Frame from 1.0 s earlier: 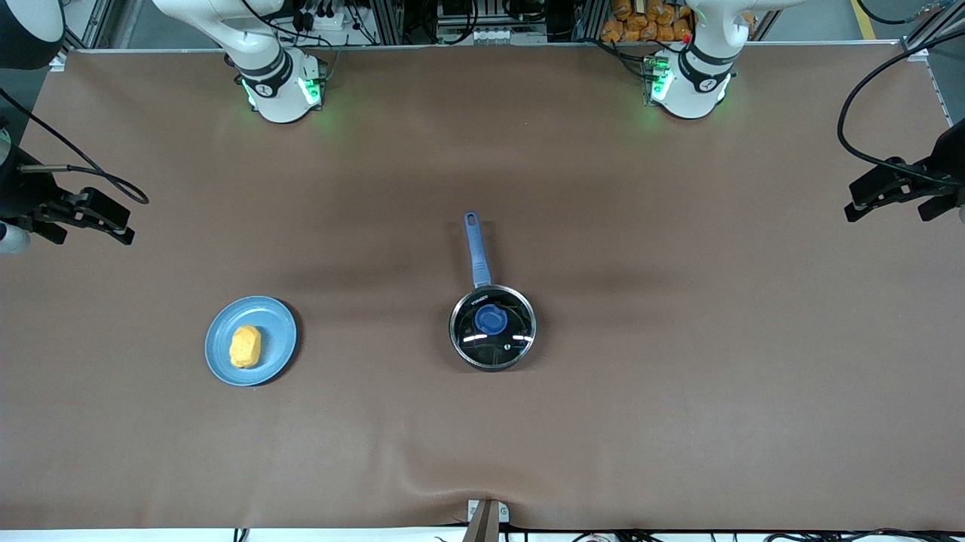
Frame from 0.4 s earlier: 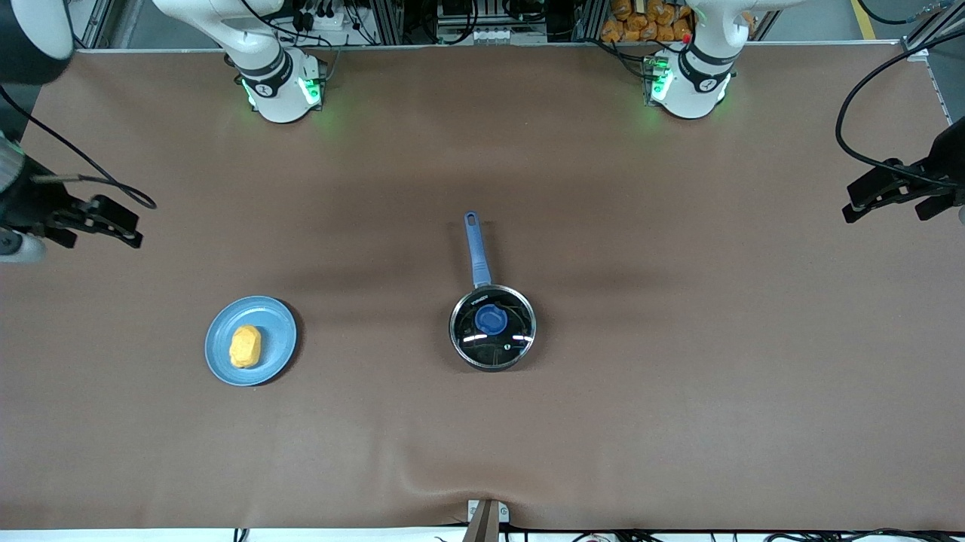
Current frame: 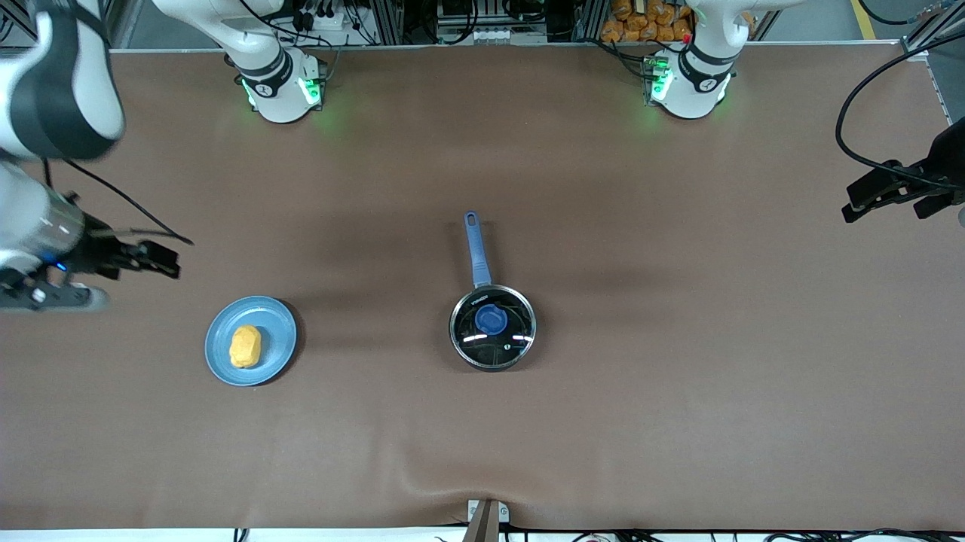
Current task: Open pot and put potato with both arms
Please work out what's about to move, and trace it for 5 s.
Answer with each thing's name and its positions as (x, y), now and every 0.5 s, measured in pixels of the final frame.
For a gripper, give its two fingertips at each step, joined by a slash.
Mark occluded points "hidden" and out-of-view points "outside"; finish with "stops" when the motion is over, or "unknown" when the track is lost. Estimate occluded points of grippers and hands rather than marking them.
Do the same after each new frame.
yellow potato: (246, 346) (246, 346) (246, 346) (244, 348) (243, 351) (241, 352) (240, 351) (275, 335) (319, 311) (347, 302) (384, 300)
glass lid with blue knob: (492, 327) (492, 327) (492, 327) (492, 327) (492, 327) (492, 327) (492, 327) (492, 327) (492, 327) (505, 327) (539, 322)
robot's left gripper: (847, 218)/(913, 213) (845, 218)/(910, 213) (812, 224)/(875, 222) (690, 248)/(746, 246) (582, 288)/(632, 281) (505, 312)/(551, 304) (482, 316)/(525, 309) (469, 320)/(512, 313) (471, 325)/(510, 319) (477, 327)/(502, 322) (519, 324)/(541, 318)
robot's right gripper: (124, 276)/(178, 275) (192, 319)/(239, 316) (223, 342)/(265, 339) (221, 350)/(261, 347) (232, 351)/(256, 350) (227, 360)/(251, 358) (231, 352)/(256, 349) (266, 336)/(293, 337) (310, 313)/(337, 316) (346, 299)/(374, 303) (367, 295)/(394, 300)

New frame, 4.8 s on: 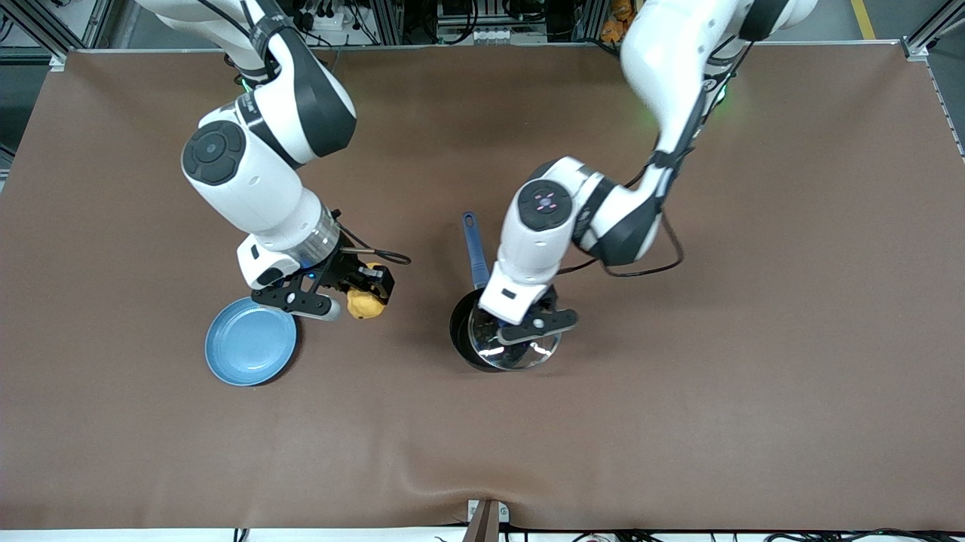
yellow potato: (365, 297) (421, 308) (471, 320) (495, 331) stops
glass lid with blue knob: (514, 327) (586, 313) (650, 303) (670, 312) (662, 325) (664, 331) stops
robot's left gripper: (495, 326)/(522, 319) (574, 315)/(596, 310) (641, 298)/(663, 295) (665, 311)/(686, 309) (651, 324)/(670, 322) (653, 327)/(681, 325) (650, 328)/(687, 326) (679, 318)/(727, 315) (727, 259)/(783, 256) (765, 227)/(826, 224) (772, 226)/(834, 222)
robot's right gripper: (357, 295)/(385, 299) (409, 298)/(437, 301) (464, 326)/(490, 326) (484, 332)/(509, 328) (485, 336)/(509, 332) (486, 336)/(510, 332) (484, 337)/(511, 332) (473, 344)/(514, 337) (433, 337)/(481, 334) (309, 326)/(363, 335) (210, 314)/(266, 319)

